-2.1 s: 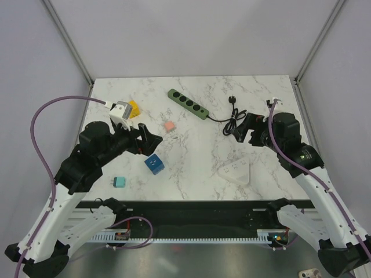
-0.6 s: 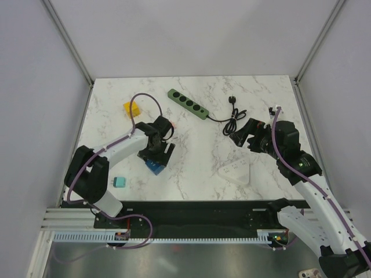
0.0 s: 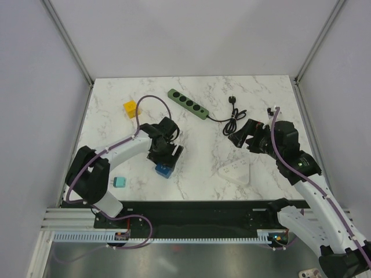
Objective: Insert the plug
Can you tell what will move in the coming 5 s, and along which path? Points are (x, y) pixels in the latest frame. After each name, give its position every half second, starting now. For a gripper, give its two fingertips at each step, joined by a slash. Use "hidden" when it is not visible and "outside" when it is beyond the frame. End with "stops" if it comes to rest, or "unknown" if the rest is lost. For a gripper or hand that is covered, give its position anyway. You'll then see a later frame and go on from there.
blue cube plug adapter: (165, 169) (166, 168) (166, 168) (166, 168) (166, 168) (169, 157) (178, 131) (185, 140) (190, 149) stops
robot's left gripper: (159, 164)/(173, 170) (160, 149)/(179, 148) (159, 168)/(173, 154) (158, 171)/(172, 157) (159, 171)/(171, 160) (162, 157)/(173, 150) (170, 127)/(181, 133) (179, 135)/(186, 149) (184, 142)/(189, 159) (185, 143)/(190, 160) (184, 136)/(191, 162)
robot's right gripper: (230, 136)/(246, 140) (229, 138)/(244, 142) (228, 140)/(243, 143) (227, 141)/(241, 144) (226, 142)/(240, 145) (223, 140)/(237, 147) (214, 118)/(223, 128) (199, 130)/(206, 138) (195, 142)/(197, 148) (194, 150)/(193, 154) (195, 151)/(192, 154)

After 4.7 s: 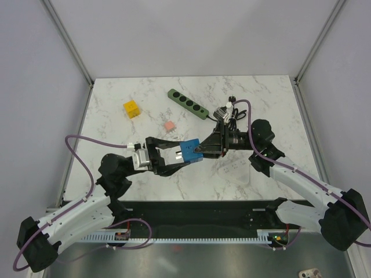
blue cube plug adapter: (191, 151) (189, 149) (221, 136) (237, 152) (239, 156) (242, 154) (250, 149) (258, 134) (259, 142) (260, 168) (253, 163)
white triangular power socket: (237, 172) (237, 172) (237, 172) (237, 172) (237, 172) (237, 172) (237, 172) (237, 172) (237, 172) (236, 171) (230, 163)
robot's left gripper: (185, 143)/(190, 160) (180, 135)/(189, 160) (171, 134)/(183, 151) (163, 139)/(178, 148) (169, 151)/(182, 157) (180, 163)/(191, 164) (188, 168)/(198, 167) (205, 178)/(216, 175) (217, 175)/(227, 172) (218, 176)/(224, 174) (215, 161)/(219, 160)
robot's right gripper: (194, 151)/(193, 155) (193, 148)/(191, 151) (213, 128)/(224, 129) (236, 156)/(248, 151) (233, 157)/(245, 152) (236, 153)/(248, 148) (243, 152)/(255, 148) (251, 135)/(265, 134) (256, 141)/(270, 145) (252, 166)/(265, 171) (242, 161)/(254, 168)

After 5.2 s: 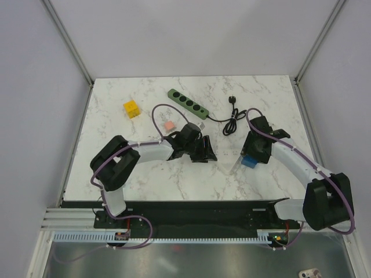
blue cube plug adapter: (250, 160) (244, 145) (238, 148) (238, 150) stops
robot's left gripper: (208, 160)/(216, 159) (185, 140)/(200, 141) (178, 147)/(194, 149) (179, 151)/(194, 153) (198, 154)/(202, 154) (205, 155)/(209, 155) (205, 159)/(208, 159) (206, 160)/(209, 160) (206, 159)/(212, 159) (208, 161)/(215, 160) (213, 159)/(216, 158)
robot's right gripper: (244, 156)/(257, 161) (238, 146)/(251, 147) (232, 148)/(245, 148) (232, 149)/(245, 149) (233, 149)/(245, 148) (231, 151)/(244, 150) (231, 151)/(244, 150) (231, 152)/(244, 152) stops

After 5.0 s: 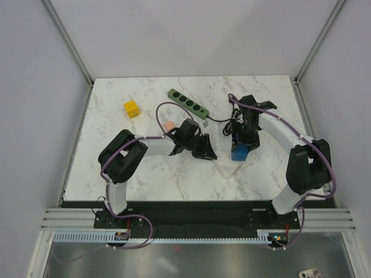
blue cube plug adapter: (240, 152) (241, 153) (241, 153) (241, 152) (241, 152) (241, 152) (241, 152) (242, 154) (243, 140) (242, 131) (223, 132)
white triangular power socket: (228, 163) (229, 162) (229, 162) (229, 162) (229, 162) (229, 162) (229, 163) (225, 168) (221, 168) stops
robot's left gripper: (213, 159)/(216, 158) (213, 159)/(216, 158) (213, 158)/(216, 158) (213, 158)/(216, 158) (213, 158)/(216, 158) (213, 158)/(216, 158) (214, 158)/(217, 157) (210, 161)/(213, 161) (200, 159)/(208, 158) (199, 154)/(210, 154) (209, 142)/(211, 149)
robot's right gripper: (233, 152)/(247, 153) (235, 157)/(249, 158) (234, 155)/(248, 155) (234, 154)/(248, 155) (234, 154)/(248, 155) (234, 153)/(248, 154) (234, 153)/(248, 155) (235, 156)/(248, 156) (236, 141)/(249, 141) (234, 129)/(247, 130) (217, 131)/(223, 125)

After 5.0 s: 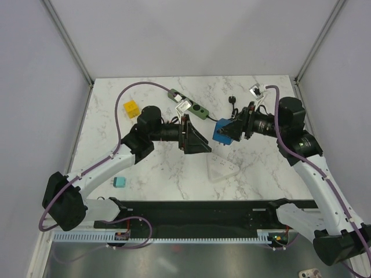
blue cube plug adapter: (224, 131) (217, 139) (216, 139) (218, 137) (202, 122) (201, 120) (204, 122) (209, 126) (212, 129) (221, 131) (248, 132)
robot's left gripper: (208, 141)/(211, 149) (215, 146)/(213, 155) (215, 146)/(214, 152) (216, 143)/(216, 150) (198, 127)/(206, 135) (191, 121)/(202, 131) (194, 119)/(205, 129) (200, 123)/(209, 134) (202, 125)/(211, 135) (202, 127)/(214, 143) (202, 156)/(203, 157)
robot's right gripper: (218, 130)/(224, 125) (211, 139)/(212, 131) (210, 140)/(211, 132) (210, 136)/(214, 129) (213, 117)/(223, 122) (211, 117)/(223, 129) (208, 117)/(221, 130) (208, 117)/(219, 129) (209, 123)/(217, 132) (213, 122)/(222, 130) (245, 123)/(256, 131)

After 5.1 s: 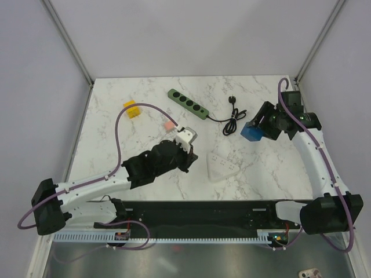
blue cube plug adapter: (252, 132) (253, 145) (253, 156) (249, 160) (241, 161) (231, 155) (224, 156) (219, 159) (227, 137) (236, 114) (242, 116)
robot's left gripper: (198, 156)/(198, 156) (199, 171)/(199, 171) (211, 178)/(211, 178) (215, 176)/(215, 176) (201, 166)/(209, 169) (196, 168)/(207, 172) (194, 170)/(203, 174) (198, 170)/(206, 174) (198, 173)/(207, 177) (207, 179)/(218, 184) (210, 177)/(222, 183)
robot's right gripper: (248, 126)/(260, 134) (250, 145)/(263, 150) (246, 152)/(259, 157) (243, 156)/(256, 160) (236, 157)/(249, 161) (228, 151)/(239, 157) (217, 130)/(220, 133) (223, 158)/(214, 150) (212, 136)/(211, 129) (233, 109)/(242, 113) (239, 112)/(250, 116)

